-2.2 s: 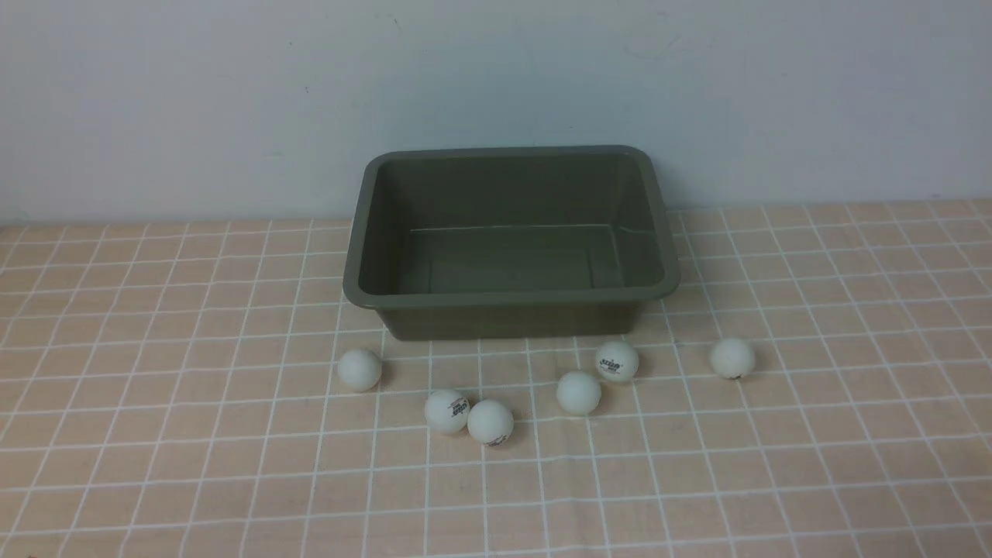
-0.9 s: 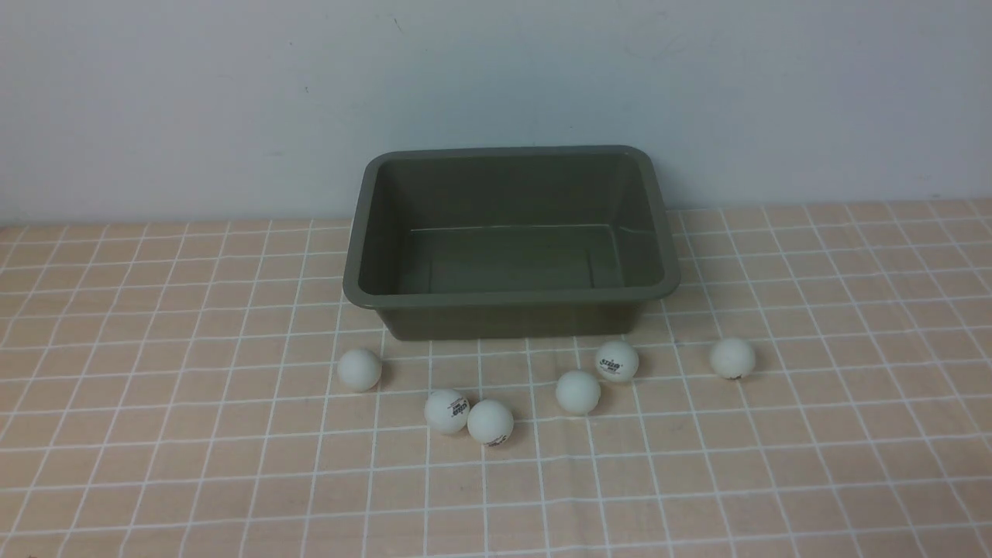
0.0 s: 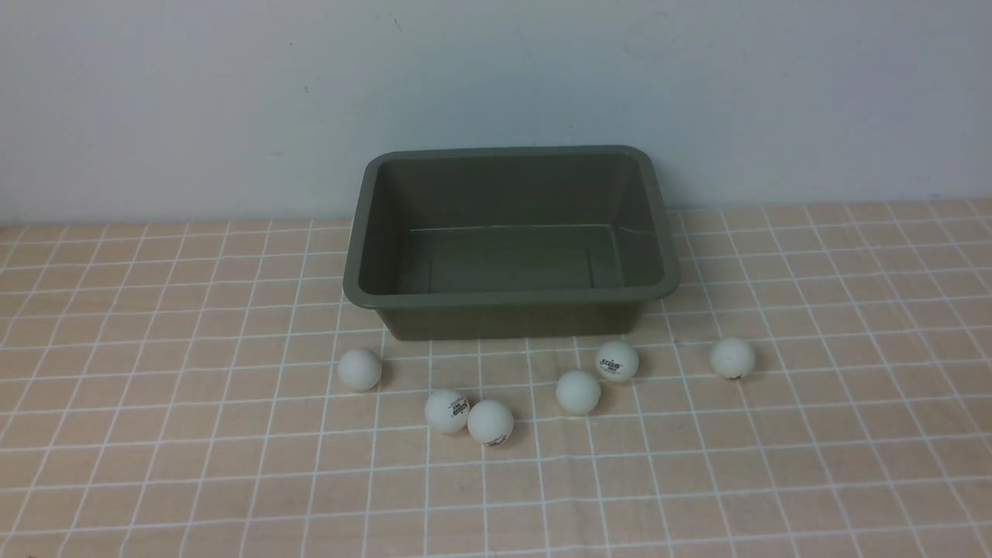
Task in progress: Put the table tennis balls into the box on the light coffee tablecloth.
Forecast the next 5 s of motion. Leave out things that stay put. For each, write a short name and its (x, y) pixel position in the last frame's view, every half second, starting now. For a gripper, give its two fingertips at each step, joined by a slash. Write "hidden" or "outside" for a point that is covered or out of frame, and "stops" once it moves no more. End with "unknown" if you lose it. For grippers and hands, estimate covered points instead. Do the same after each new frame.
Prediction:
white table tennis ball: (733, 358) (733, 358) (733, 358) (733, 358) (733, 358) (733, 358) (733, 358) (733, 358) (734, 357) (734, 351) (684, 286)
robot's left gripper: outside (12, 534)/(43, 526) outside (29, 425)/(67, 436) (47, 370)/(84, 381) (56, 365)/(93, 374) (61, 364)/(98, 373) (68, 368)/(104, 377) (75, 381)/(110, 390) (75, 381)/(110, 390) (79, 389)/(114, 399)
robot's right gripper: outside outside outside outside (892, 379)/(952, 341) (797, 309)/(846, 285) (735, 320)/(777, 298) (714, 357)/(752, 332) (715, 366)/(751, 343) (717, 356)/(742, 341) (688, 196)/(714, 181)

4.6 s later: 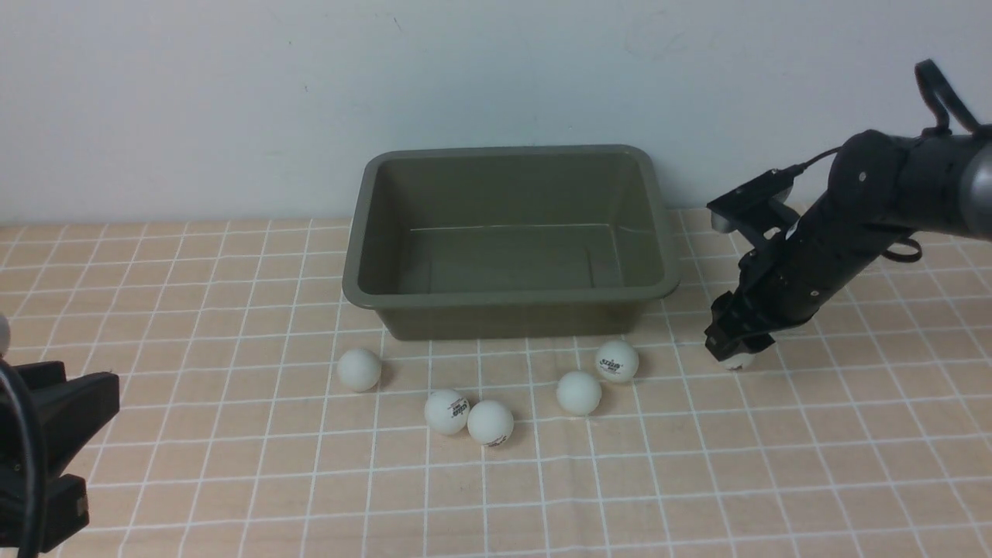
white table tennis ball: (733, 349) (672, 270) (601, 215) (488, 254) (420, 277) stops
robot's left gripper: (75, 381)/(110, 391) (79, 390)/(114, 399) (79, 391)/(114, 401) (79, 391)/(115, 401) (78, 388)/(113, 398) (76, 384)/(112, 394) (76, 384)/(112, 394) (79, 389)/(114, 399) (81, 395)/(116, 405) stops
robot's right gripper: (716, 350)/(741, 335) (646, 162)/(671, 151) (607, 206)/(636, 194) (747, 52)/(799, 24) outside (674, 268)/(721, 252) (628, 327)/(673, 312) (597, 328)/(640, 334) (600, 348)/(640, 355) (600, 343)/(641, 350) (602, 359)/(641, 367)

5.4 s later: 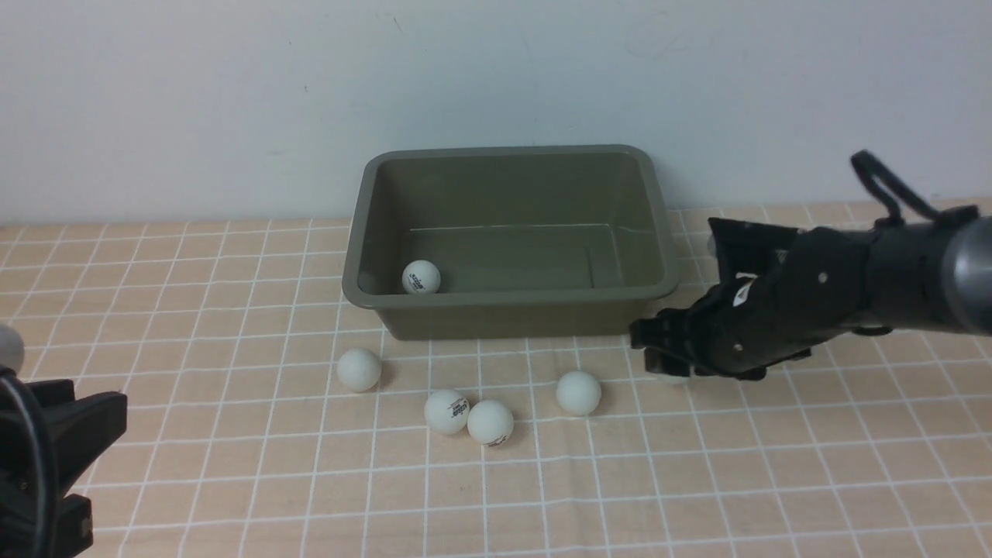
white table tennis ball: (668, 361) hidden (606, 234) (569, 279) (531, 305) (490, 304) (445, 307) (436, 307) (463, 304) (479, 304) (473, 304)
robot's left gripper: (84, 401)/(118, 411) (84, 401)/(118, 411) (84, 401)/(118, 411) (85, 405)/(120, 415) (94, 409)/(128, 419) (106, 426)/(139, 436) (114, 430)/(147, 441) (118, 441)/(150, 452) stops
robot's right gripper: (647, 363)/(683, 368) (687, 254)/(725, 250) (590, 233)/(622, 230) (678, 121)/(729, 103) (684, 220)/(739, 196) (597, 372)/(650, 352) (557, 376)/(606, 360) (561, 402)/(607, 384) (584, 392)/(617, 374) (582, 276)/(620, 255) (592, 246)/(626, 231)

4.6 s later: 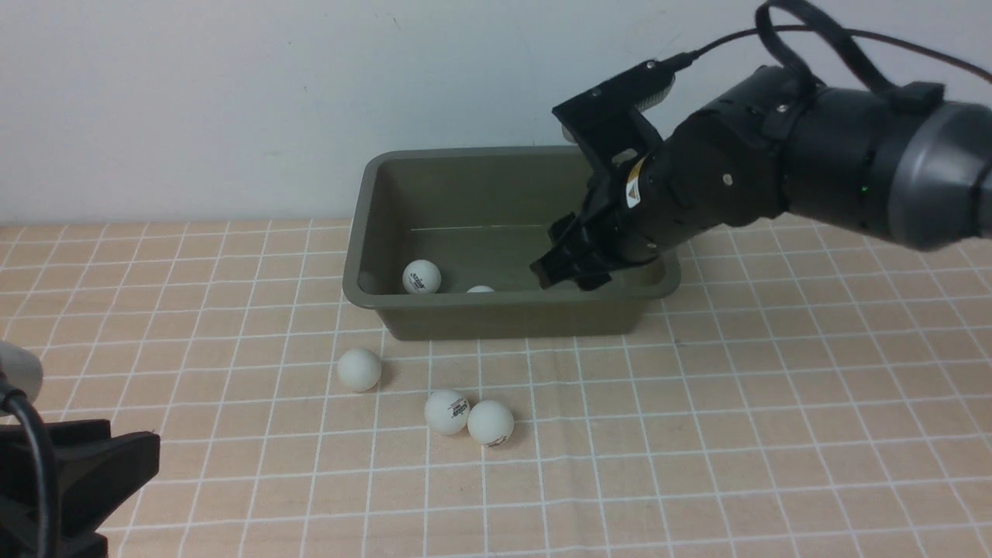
white table tennis ball: (481, 304) (472, 304) (463, 304) (462, 304) (463, 304) (463, 304) (463, 304) (467, 304) (483, 302) (499, 301) (544, 300)
white table tennis ball: hidden (608, 282) (607, 268) (600, 245) (600, 244) (605, 257) stops
white table tennis ball: (360, 369) (360, 369) (360, 369) (360, 369) (360, 369) (360, 369) (360, 369) (365, 364) (395, 337) (424, 311) (485, 289)
robot's left gripper: (118, 441)/(150, 451) (118, 441)/(150, 451) (139, 437)/(169, 445) (177, 354)/(205, 363) (237, 298)/(263, 308) (291, 340)/(319, 352) (336, 350)/(363, 363) (351, 360)/(374, 372) (420, 215)/(442, 226) (423, 226)/(450, 240) (405, 95)/(430, 101)
robot's right gripper: (569, 265)/(605, 245) (595, 247)/(632, 232) (635, 149)/(694, 117) outside (802, 83)/(872, 52) (788, 147)/(854, 110) (782, 141)/(848, 106) (782, 135)/(848, 100) (784, 112)/(852, 78) (783, 122)/(850, 87) (785, 122)/(853, 86)

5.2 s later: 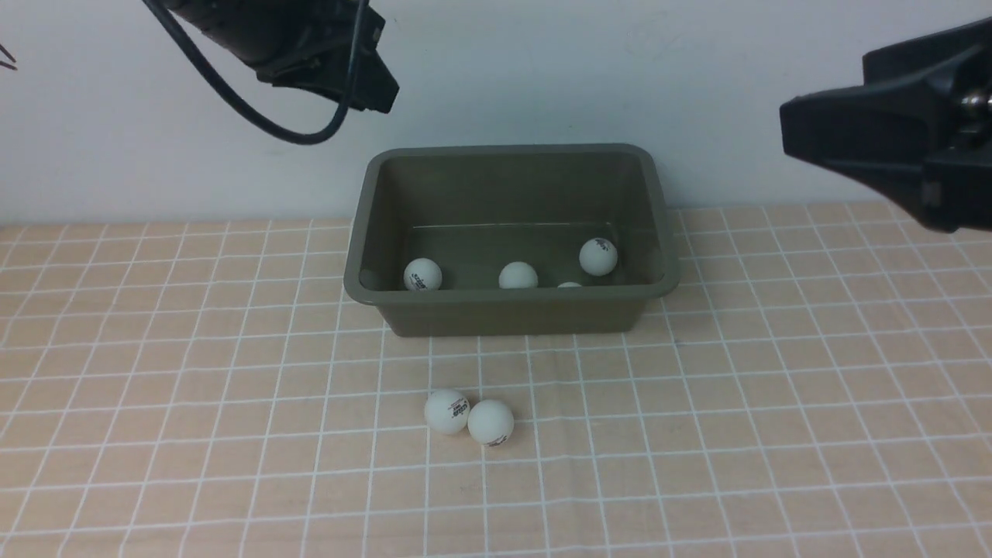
white table tennis ball: (570, 299) hidden hidden hidden hidden hidden (536, 299) (547, 299) stops
white table tennis ball: (518, 281) (569, 260) (561, 255) (554, 254) stops
white table tennis ball: (448, 411) (448, 411) (448, 411) (448, 411) (448, 390) (449, 365) (456, 313) (480, 193) (476, 225) (489, 278) (496, 281)
robot's left gripper: (374, 98)/(388, 99) (322, 272)/(326, 273) (391, 367)/(408, 375) (427, 384)/(451, 422) (435, 382)/(447, 426) (440, 398)/(446, 439) (451, 324)/(457, 361) (459, 176)/(481, 200) (462, 154)/(492, 172) (423, 115)/(445, 117) (467, 284)/(490, 290)
robot's right gripper: (792, 124)/(860, 85) (792, 129)/(860, 89) (792, 131)/(860, 89) (789, 131)/(857, 91) (789, 128)/(856, 88) (789, 128)/(856, 88) (789, 128)/(856, 88) (789, 128)/(856, 88) (789, 128)/(856, 88) (789, 128)/(856, 88) (788, 145)/(854, 101)

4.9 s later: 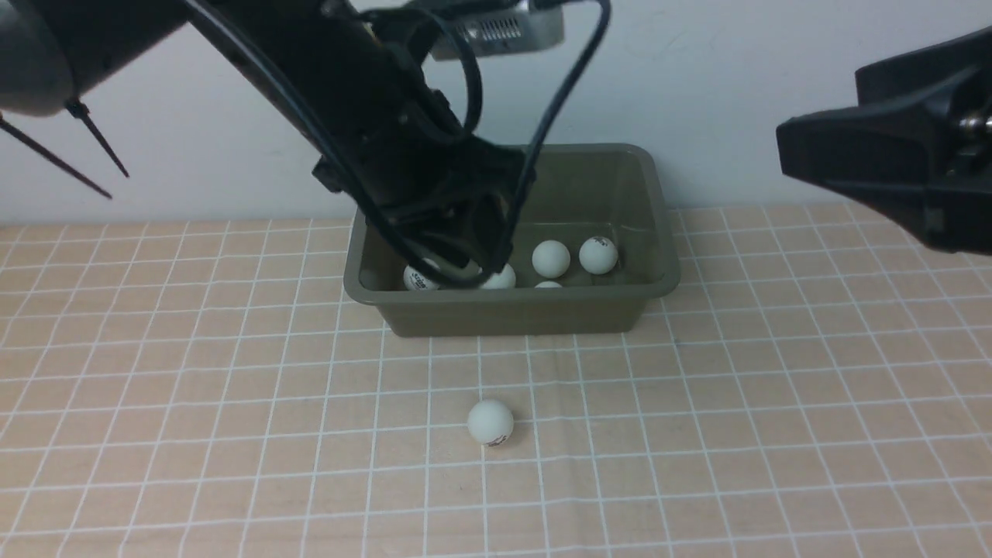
white table tennis ball: (496, 281) hidden hidden hidden hidden (502, 285) (502, 285) (538, 282) stops
white table tennis ball: (491, 422) (491, 422) (491, 422) (491, 422) (491, 420) hidden (453, 262) (498, 277) (503, 275) stops
robot's left gripper: (474, 249)/(496, 252) (444, 339)/(483, 354) (464, 385)/(507, 403) (475, 391)/(514, 411) (480, 414)/(510, 431) (547, 225)/(577, 243) (439, 171)/(476, 195) outside outside outside outside
robot's right gripper: (789, 143)/(854, 99) (788, 152)/(853, 107) (788, 158)/(853, 113) (788, 159)/(853, 114) (790, 158)/(851, 115) (789, 159)/(851, 116) (790, 155)/(852, 112) (933, 12)/outside outside outside outside

